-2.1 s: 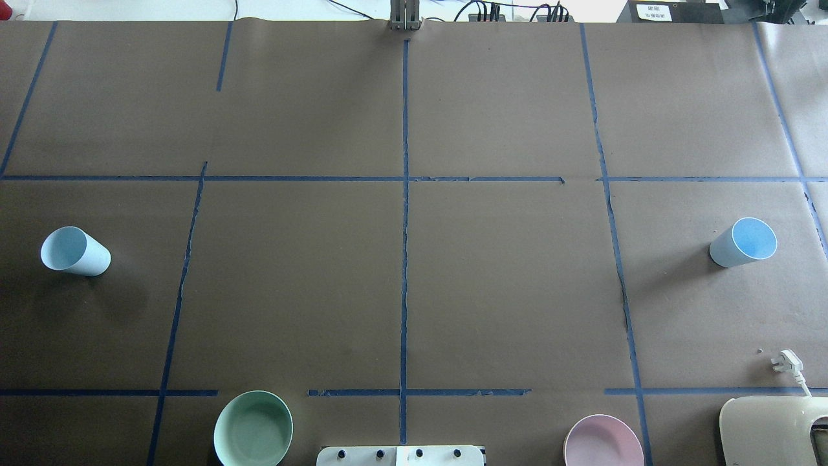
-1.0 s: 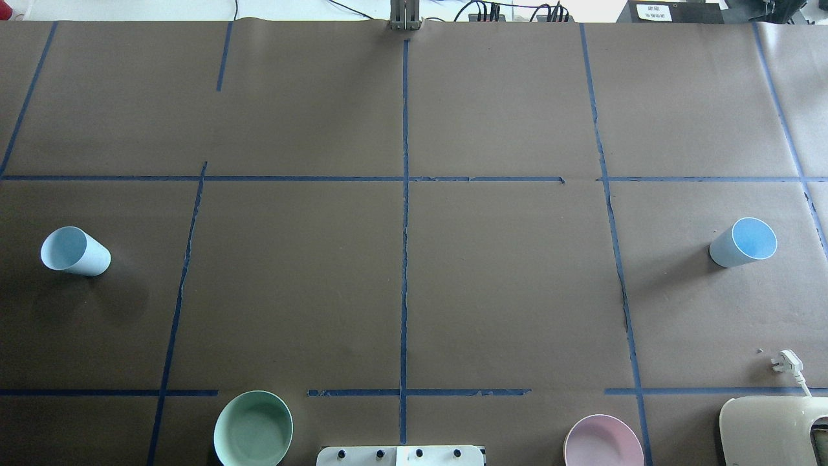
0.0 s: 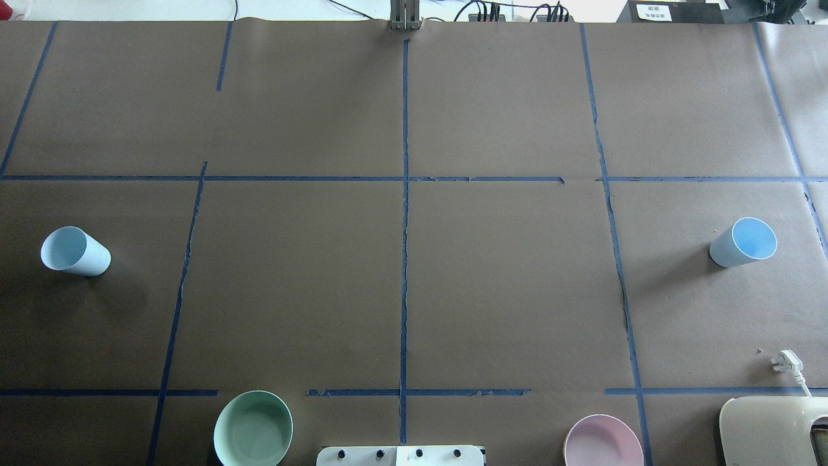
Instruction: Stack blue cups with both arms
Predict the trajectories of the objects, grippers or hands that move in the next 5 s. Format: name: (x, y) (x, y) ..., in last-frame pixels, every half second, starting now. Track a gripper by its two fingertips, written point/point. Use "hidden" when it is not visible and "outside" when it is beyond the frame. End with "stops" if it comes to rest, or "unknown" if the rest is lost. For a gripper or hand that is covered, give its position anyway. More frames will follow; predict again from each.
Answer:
pale blue cup: (75, 251) (75, 251) (75, 251) (75, 251) (75, 251) (80, 250) (131, 246) (225, 241) (319, 236) (381, 236) (404, 242)
robot's left gripper: outside outside/(11, 210) (6, 232)/(54, 230) (17, 244)/(64, 243) (28, 252)/(72, 252) (57, 253)/(62, 253) (80, 244)/(81, 244) (195, 221)/(196, 221) (324, 234)/(325, 234) (378, 241)/(380, 241) (384, 248)/(386, 248)

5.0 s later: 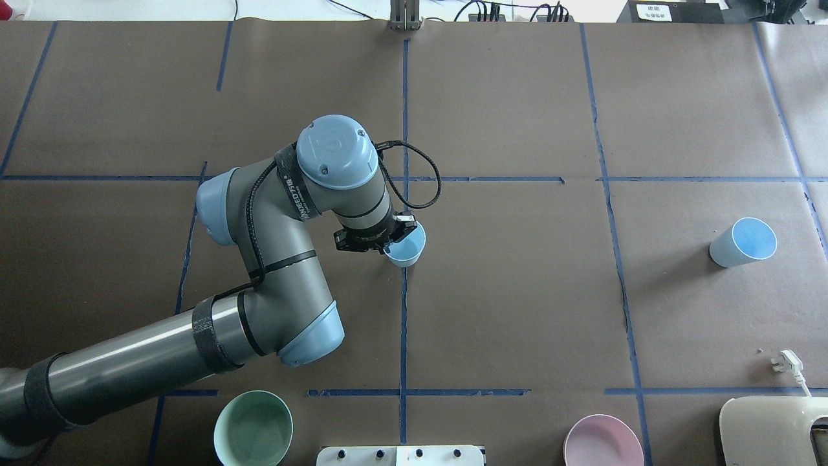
blue cup: (744, 242) (744, 242) (744, 242) (744, 242) (744, 242) (744, 242) (744, 242) (743, 242) (742, 242) (712, 218) (682, 194)
robot's left gripper: (384, 247)/(386, 247) (378, 253)/(392, 249) (362, 255)/(410, 242) (329, 248)/(382, 233) (234, 232)/(290, 223) (128, 216)/(191, 215) (79, 219)/(145, 219) (54, 226)/(122, 226) (16, 225)/(85, 230) outside/(25, 224) outside
robot's right gripper: outside outside outside outside outside (774, 208)/(817, 210) (751, 234)/(795, 233) (744, 243)/(783, 241) (752, 242)/(760, 242) (743, 229)/(744, 229) (690, 189)/(691, 189)

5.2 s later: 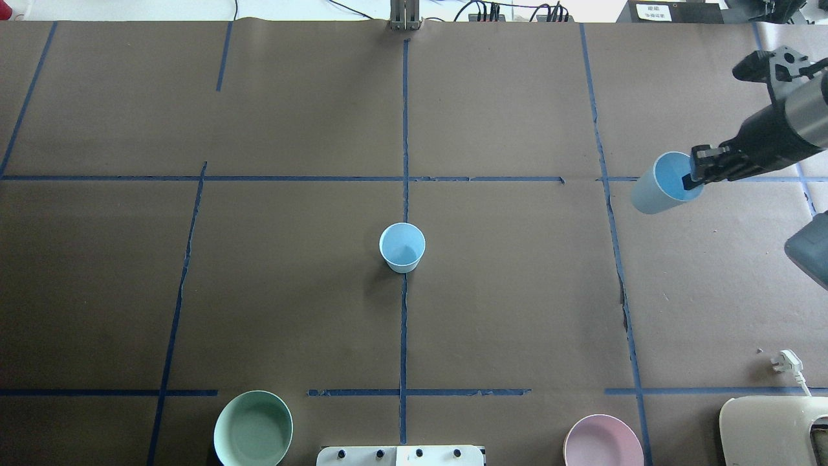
blue cup: (668, 183) (567, 198) (465, 213) (390, 226) (395, 232) (399, 238) stops
robot's right gripper: (636, 181)/(637, 181) (504, 215)/(506, 216) (421, 236)/(423, 236) (410, 231)/(412, 231) (417, 236)/(419, 237) (410, 237)/(429, 241) (397, 227)/(452, 238) (477, 196)/(537, 202) (609, 172)/(670, 165) (764, 145)/(818, 134) outside

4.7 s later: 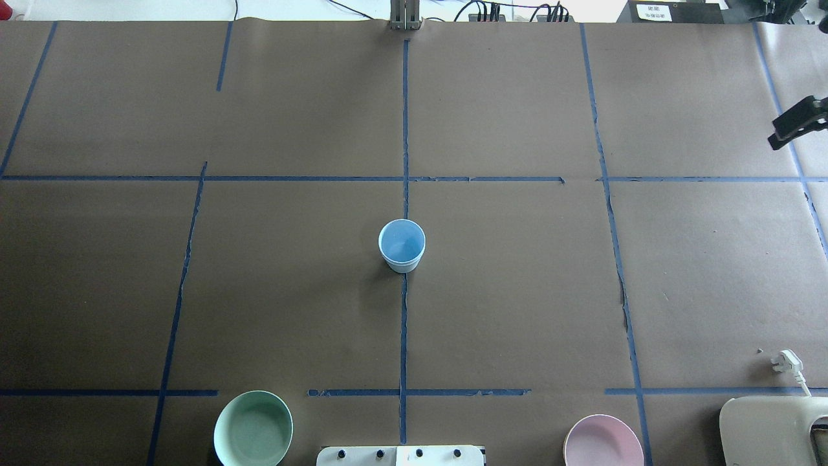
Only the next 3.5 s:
robot's right gripper: (811, 144)/outside outside outside outside outside outside stops

